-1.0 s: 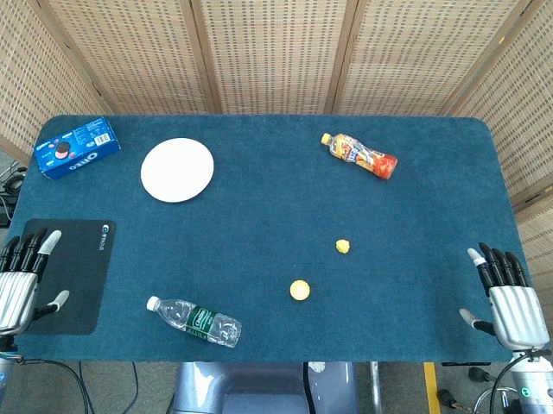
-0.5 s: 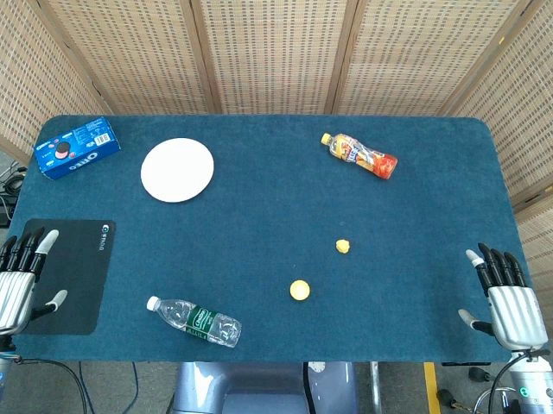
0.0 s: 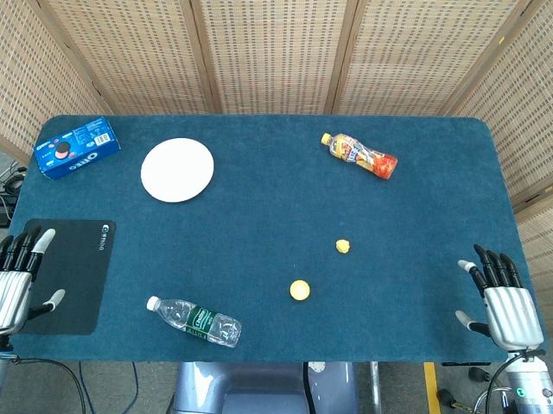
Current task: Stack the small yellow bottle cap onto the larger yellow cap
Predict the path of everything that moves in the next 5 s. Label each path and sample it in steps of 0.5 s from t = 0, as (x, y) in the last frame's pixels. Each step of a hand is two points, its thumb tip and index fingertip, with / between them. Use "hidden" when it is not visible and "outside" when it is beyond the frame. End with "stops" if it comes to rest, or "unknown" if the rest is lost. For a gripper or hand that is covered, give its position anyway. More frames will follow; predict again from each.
small yellow bottle cap: (343, 247) (343, 247) (343, 247) (343, 247) (343, 247) (343, 247) (342, 248) (341, 253) (322, 264) (301, 281) (299, 288)
left robot hand: (62, 292)/(53, 231) (67, 291)/(58, 230) (72, 292)/(66, 233) (74, 291)/(68, 232) (76, 291)/(71, 231) stops
right robot hand: (458, 312)/(460, 263) (427, 307)/(425, 274) (377, 284)/(373, 255) (344, 263)/(341, 239) (340, 256)/(336, 234) (348, 257)/(344, 236) (345, 259)/(342, 240) (342, 261)/(340, 243) (326, 274)/(320, 255) (308, 292)/(299, 272) (306, 299)/(296, 277)

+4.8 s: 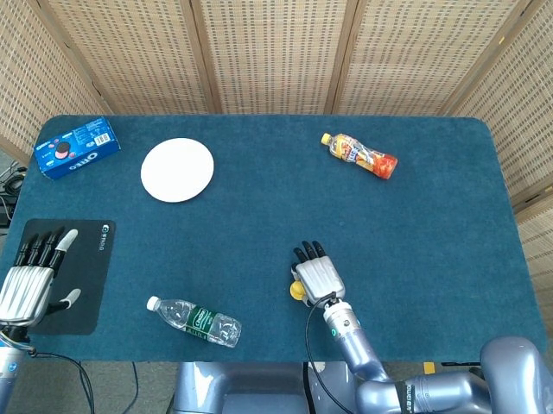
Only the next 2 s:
left robot hand: (79, 291)/(75, 231) (78, 290)/(74, 230) (77, 289)/(73, 229) (75, 288)/(70, 229) (71, 291)/(64, 231)
right robot hand: (305, 298)/(296, 278) (307, 300)/(296, 277) (314, 296)/(301, 260) (366, 285)/(359, 230) (431, 298)/(436, 241)

